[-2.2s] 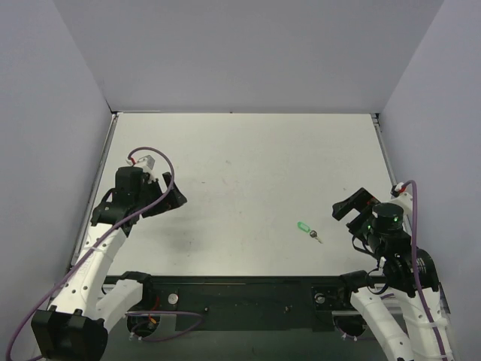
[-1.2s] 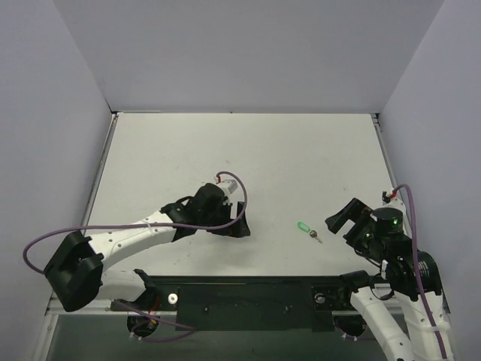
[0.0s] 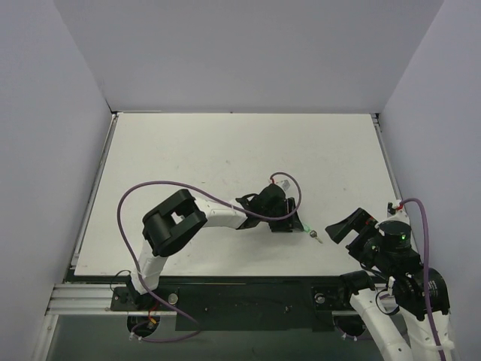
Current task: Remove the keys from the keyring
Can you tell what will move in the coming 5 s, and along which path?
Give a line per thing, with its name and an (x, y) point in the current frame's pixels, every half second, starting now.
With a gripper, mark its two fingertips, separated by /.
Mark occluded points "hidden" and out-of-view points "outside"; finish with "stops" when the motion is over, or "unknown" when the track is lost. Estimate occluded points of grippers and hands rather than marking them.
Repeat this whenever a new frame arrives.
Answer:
keys on ring with green tag: (309, 231) (309, 231) (309, 231) (299, 230) (283, 225) (270, 218) (261, 207) (259, 195) (256, 186) (252, 184) (249, 182)
robot's left gripper: (291, 230)/(302, 228) (297, 227)/(306, 226) (301, 227)/(304, 227) (294, 227)/(294, 227) (279, 223)/(279, 223) (265, 217)/(265, 217) (258, 203)/(258, 203) (256, 191)/(256, 191) (252, 185)/(252, 185) (247, 180)/(247, 180) (243, 179)/(243, 179)
robot's right gripper: (327, 228)/(349, 245) (327, 229)/(349, 246) (327, 230)/(349, 247) (323, 231)/(344, 247) (306, 225)/(322, 239) (303, 211)/(317, 221) (329, 198)/(347, 215) (301, 191)/(310, 191) (283, 197)/(287, 185) (261, 203)/(268, 188) (252, 201)/(259, 186)

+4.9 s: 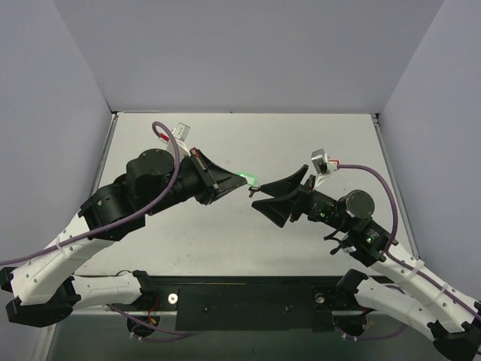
keys on ring with green tag: (249, 182) (248, 181) (247, 179) (247, 179) (248, 179) (248, 181) (246, 193) (245, 217) (242, 234) (245, 240) (245, 241)
robot's left gripper: (243, 180)/(243, 180) (242, 179)/(242, 179) (241, 176)/(241, 176) (241, 176)/(241, 176) (242, 176)/(242, 176) (242, 177)/(242, 177) (236, 185)/(237, 183) (210, 199)/(218, 195) (222, 215)/(229, 228) (234, 228)/(237, 239) (240, 233)/(241, 237)
robot's right gripper: (253, 202)/(260, 186) (247, 202)/(252, 190) (248, 197)/(252, 187) (249, 192)/(253, 183) (249, 191)/(252, 185) (250, 190)/(250, 188) (248, 196)/(249, 194) (247, 219)/(248, 217) (243, 241)/(243, 239) (244, 245)/(244, 243) (244, 246)/(244, 244)

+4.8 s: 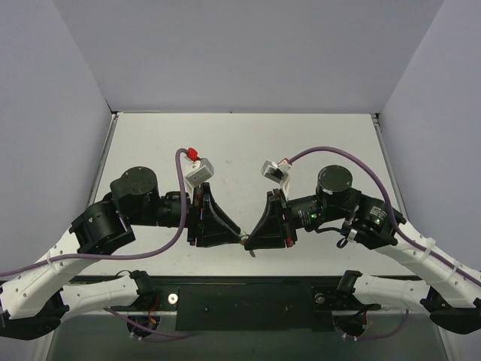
keys on ring with green tag: (245, 241) (244, 241) (243, 230) (246, 215) (245, 213) (244, 212) (242, 211) (241, 212) (240, 223) (243, 229) (239, 228)
robot's left gripper: (239, 231)/(240, 238) (241, 235)/(241, 235) (238, 220)/(238, 220) (238, 206)/(238, 206) (237, 203)/(237, 203) (237, 202)/(237, 202) (234, 201)/(234, 201) (233, 202)/(233, 202) (224, 201)/(232, 211) (213, 213)/(220, 227) (227, 218)/(232, 232)
robot's right gripper: (245, 246)/(244, 244) (244, 246)/(244, 244) (250, 231)/(250, 221) (242, 206)/(242, 201) (240, 203)/(240, 201) (238, 202)/(238, 199) (237, 200)/(238, 197) (235, 201)/(235, 199) (233, 212)/(234, 211) (240, 222)/(240, 220) (235, 218)/(235, 216)

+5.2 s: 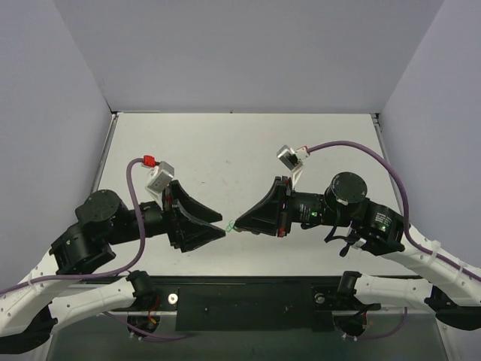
keys on ring with green tag: (238, 228) (239, 234) (235, 235) (233, 232) (234, 228) (237, 228) (238, 238) (238, 245) (244, 220) (243, 170) (237, 164)
robot's left gripper: (221, 216)/(225, 231) (225, 222)/(227, 234) (229, 227)/(229, 232) (225, 218)/(225, 223) (226, 219)/(226, 219) (231, 218)/(231, 218) (229, 231)/(229, 231) (229, 229)/(233, 238) (215, 196)/(223, 213) (214, 172)/(225, 179) (203, 143)/(209, 144)
robot's right gripper: (236, 222)/(236, 220) (234, 231)/(234, 229) (233, 228)/(233, 226) (231, 223)/(231, 222) (231, 221)/(231, 219) (233, 221)/(233, 220) (232, 234)/(233, 232) (234, 238)/(235, 237) (243, 213)/(244, 211) (242, 152)/(241, 152) (238, 160)/(237, 160)

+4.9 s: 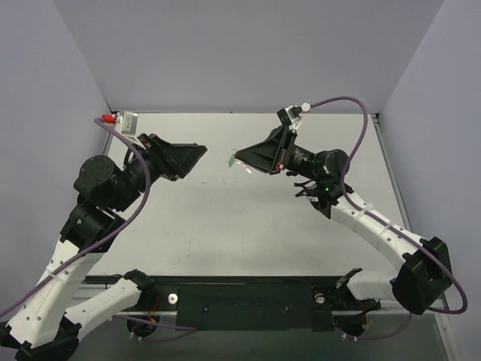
keys on ring with green tag: (238, 160) (236, 177) (232, 178) (231, 179) (232, 176) (232, 181) (230, 183) (232, 196) (232, 208) (232, 215) (232, 218)
robot's left gripper: (198, 146)/(206, 147) (217, 152)/(219, 155) (222, 159)/(224, 162) (219, 164)/(220, 167) (224, 173)/(225, 174) (222, 172)/(223, 174) (224, 172)/(224, 172) (224, 184)/(224, 184) (225, 198)/(225, 198) (226, 206)/(226, 206) (224, 203)/(226, 208)
robot's right gripper: (237, 154)/(235, 154) (233, 169)/(233, 169) (229, 172)/(229, 172) (229, 170)/(229, 170) (227, 172)/(227, 171) (228, 174)/(228, 174) (228, 175)/(228, 175) (229, 186)/(229, 185) (229, 201)/(230, 200) (229, 212)/(229, 211) (229, 215)/(230, 214)

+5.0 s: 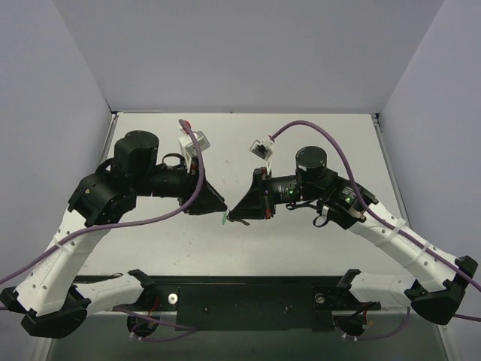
keys on ring with green tag: (232, 218) (234, 217) (230, 208) (229, 205) (227, 207) (224, 209) (224, 212) (225, 222) (226, 227) (228, 222) (224, 220)
robot's left gripper: (222, 200)/(226, 207) (201, 187)/(210, 199) (212, 185)/(214, 191) (214, 188)/(214, 193) (216, 189)/(216, 193) (223, 197)/(223, 197) (225, 199)/(225, 199) (227, 212)/(227, 212) (228, 222)/(228, 222) (219, 207)/(223, 223) (215, 203)/(217, 211)
robot's right gripper: (229, 215)/(230, 214) (233, 215)/(234, 214) (228, 203)/(228, 202) (226, 201)/(227, 200) (225, 201)/(225, 200) (224, 201)/(224, 200) (225, 204)/(226, 202) (227, 215)/(227, 214) (228, 224)/(228, 223) (225, 219)/(225, 218) (223, 216)/(223, 214)

